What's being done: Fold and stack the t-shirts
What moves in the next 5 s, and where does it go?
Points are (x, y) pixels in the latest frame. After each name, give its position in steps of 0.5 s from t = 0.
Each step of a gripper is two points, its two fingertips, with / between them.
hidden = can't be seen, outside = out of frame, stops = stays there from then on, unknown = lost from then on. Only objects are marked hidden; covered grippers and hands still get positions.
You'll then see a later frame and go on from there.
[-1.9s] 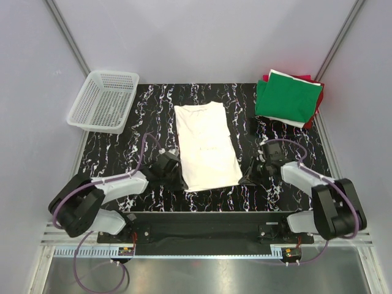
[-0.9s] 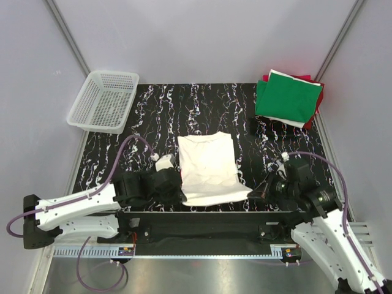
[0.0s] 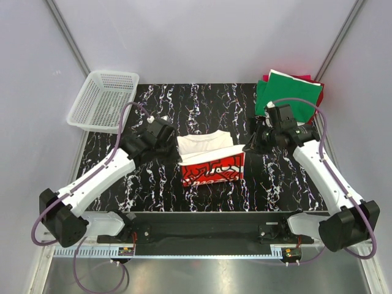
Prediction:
white t-shirt with red Coca-Cola print: (210, 159) (210, 157) (211, 149) (211, 147) (211, 147) (211, 149) (210, 153) (204, 155) (203, 156) stops
robot's left gripper: (180, 160)/(181, 160) (178, 152)/(179, 152) (173, 135)/(178, 133) (165, 133)/(174, 129) (185, 160)/(192, 158) (187, 170)/(193, 169) (171, 170)/(177, 169) (173, 151)/(181, 151) (184, 137)/(189, 136) (176, 135)/(183, 133) (165, 122)/(178, 121)
robot's right gripper: (245, 150)/(245, 150) (242, 139)/(242, 139) (232, 121)/(233, 121) (227, 121)/(243, 129) (224, 154)/(232, 159) (224, 159)/(230, 162) (223, 167)/(233, 173) (215, 127)/(221, 130) (223, 146)/(226, 149) (220, 148)/(226, 153) (222, 142)/(235, 147)

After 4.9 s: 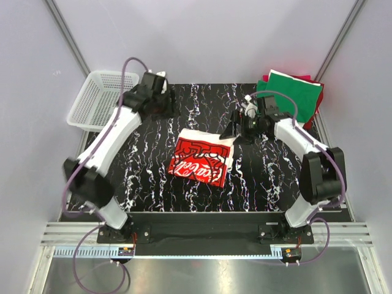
white t-shirt with red Coca-Cola print: (202, 157) (201, 157) (197, 157) (202, 148) (224, 124) (244, 105) (259, 92) (276, 86) (287, 87) (287, 98) (288, 99)
robot's left gripper: (167, 117)/(180, 115) (142, 160)/(156, 160) (131, 163)/(147, 162) stops
robot's right gripper: (221, 139)/(233, 144) (225, 158)/(238, 165) (218, 155)/(222, 159) (220, 147)/(220, 147) (236, 110)/(236, 110) (251, 88)/(251, 88) (270, 78)/(270, 78) (292, 72)/(292, 72) (309, 78)/(309, 78) (310, 99)/(310, 99) (313, 93)/(322, 102)

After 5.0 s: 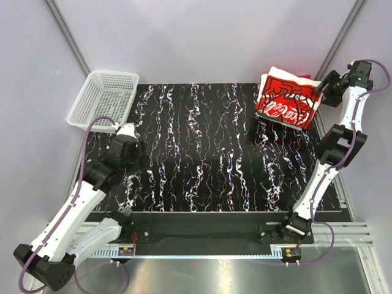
robot's left gripper: (129, 161)/(147, 160) (128, 161)/(147, 160) (126, 161)/(146, 159) (124, 160)/(143, 158) (119, 162)/(140, 158) (118, 159)/(141, 156) (117, 149)/(137, 146) (122, 145)/(141, 144) stops
robot's right gripper: (313, 92)/(323, 102) (334, 82)/(350, 97) (264, 95)/(282, 105) (196, 183)/(215, 180) (199, 189)/(218, 185) (213, 180)/(232, 177) (223, 178)/(241, 175) (242, 162)/(263, 160) (262, 140)/(287, 143) (280, 143)/(300, 149) (272, 137)/(291, 141)

